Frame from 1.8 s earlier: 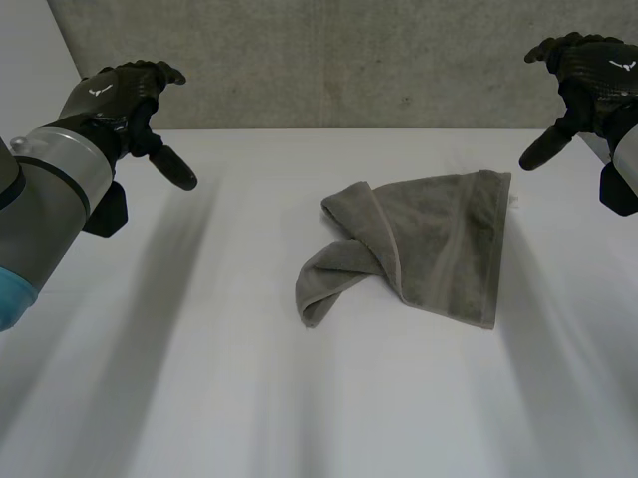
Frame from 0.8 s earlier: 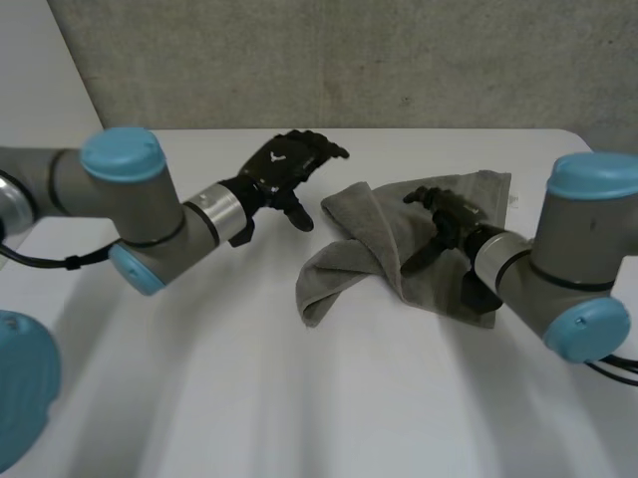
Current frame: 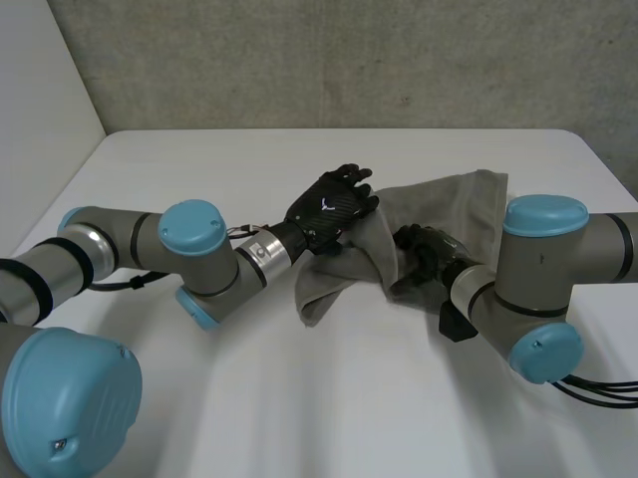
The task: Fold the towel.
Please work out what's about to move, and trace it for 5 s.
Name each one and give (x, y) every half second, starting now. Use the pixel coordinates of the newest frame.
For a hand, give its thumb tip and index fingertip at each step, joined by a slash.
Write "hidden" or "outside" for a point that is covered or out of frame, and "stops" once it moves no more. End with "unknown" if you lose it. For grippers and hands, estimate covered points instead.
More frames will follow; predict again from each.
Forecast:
grey towel: (412, 245) (382, 231) (390, 250) (399, 269) (401, 273) (400, 271) (397, 266) (394, 270) (374, 281) (407, 240) (427, 246)
left hand: (338, 250)/(376, 201) (341, 161)/(356, 123) (334, 216)/(359, 154) (326, 271)/(362, 184) (313, 284)/(349, 225) (312, 274)/(337, 240) (305, 286)/(350, 215) (313, 285)/(340, 245) (291, 263)/(309, 243) (245, 174)/(259, 147) (238, 230)/(264, 162)
right hand: (395, 289)/(398, 242) (400, 178)/(400, 159) (421, 226)/(401, 171) (441, 273)/(402, 183) (444, 333)/(414, 258) (449, 326)/(431, 290) (456, 286)/(436, 254) (459, 303)/(437, 271) (453, 296)/(425, 269) (458, 199)/(433, 174) (453, 198)/(432, 171)

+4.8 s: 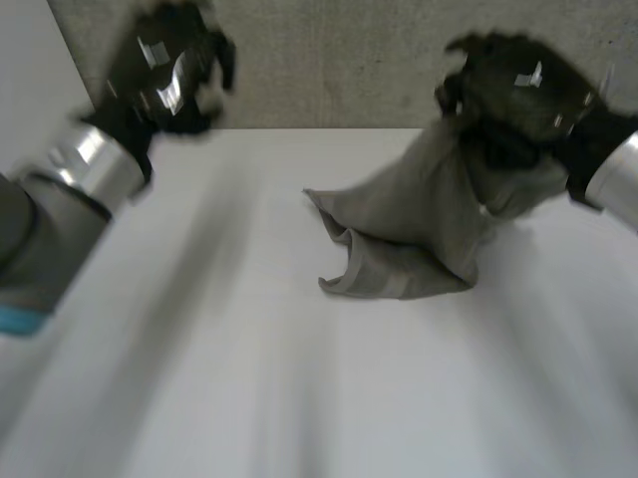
grey towel: (434, 211) (423, 276) (422, 308) (422, 308) (416, 309) (398, 312) (375, 316) (365, 319) (369, 321) (370, 323) (380, 314)
left hand: (216, 116)/(228, 85) (262, 287)/(297, 204) (295, 284)/(335, 211) (310, 258)/(343, 203) (322, 227)/(343, 197) (293, 245)/(312, 212) (260, 269)/(273, 227) (247, 279)/(258, 249) (246, 274)/(258, 253) (248, 273)/(260, 253) (238, 293)/(249, 256)
right hand: (465, 134)/(444, 110) (457, 267)/(420, 220) (484, 362)/(406, 264) (466, 377)/(397, 278) (469, 386)/(405, 288) (478, 400)/(418, 326) (494, 412)/(444, 347) (496, 418)/(455, 357) (492, 384)/(466, 355) (490, 385)/(466, 354) (515, 323)/(498, 304)

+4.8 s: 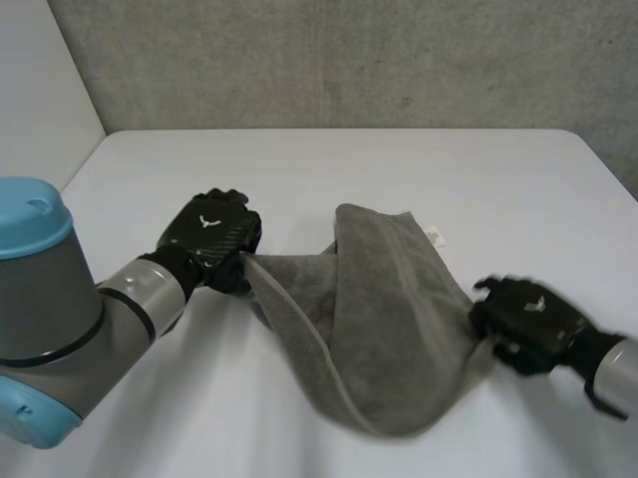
grey towel: (371, 322) (393, 303) (382, 305) (383, 307) (346, 289) (334, 267) (338, 242) (349, 251) (356, 261) stops
left hand: (245, 287)/(253, 249) (227, 302)/(243, 267) (186, 329)/(201, 276) (199, 311)/(205, 287) (174, 245)/(184, 227) (173, 239)/(185, 220) (189, 272)/(200, 249) (199, 299)/(216, 272) (200, 313)/(222, 284) (196, 312)/(216, 282) (198, 311)/(217, 280)
right hand: (496, 351)/(477, 331) (542, 282)/(528, 265) (539, 283)/(525, 266) (539, 288)/(525, 271) (508, 245)/(489, 230) (505, 226)/(486, 212) (521, 222)/(505, 208) (539, 267)/(507, 212) (550, 309)/(510, 232) (549, 328)/(517, 269) (546, 337)/(523, 296)

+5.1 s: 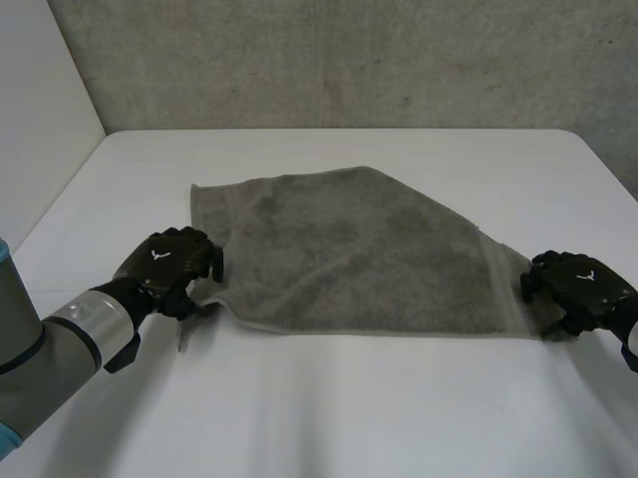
left hand: (198, 311)/(217, 280) (196, 312)/(217, 282) (195, 313)/(217, 283) (194, 313)/(217, 283) (194, 313)/(216, 283) (193, 316)/(216, 285) (194, 316)/(216, 286) (194, 316)/(216, 286) (193, 315)/(216, 285) (193, 321)/(214, 283) (193, 337)/(213, 282)
right hand: (546, 336)/(526, 300) (547, 324)/(535, 302) (568, 330)/(551, 296) (572, 323)/(558, 306) (560, 331)/(539, 297) (577, 340)/(545, 288) (571, 340)/(546, 300) (566, 341)/(547, 309) (562, 330)/(548, 305) (560, 306)/(552, 291) (565, 294)/(557, 280)

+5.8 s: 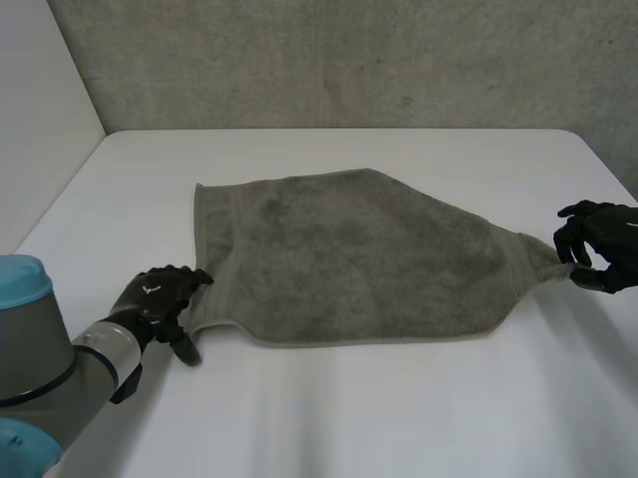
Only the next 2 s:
grey towel: (355, 260) (358, 251) (361, 242) (354, 143) (349, 161)
left hand: (194, 361)/(211, 281) (162, 277)/(174, 229) (130, 193)/(138, 177) outside (134, 187)/(141, 170)
right hand: (573, 276)/(566, 261) (605, 240)/(598, 224) (636, 203)/(629, 186) outside (581, 163)/(574, 148)

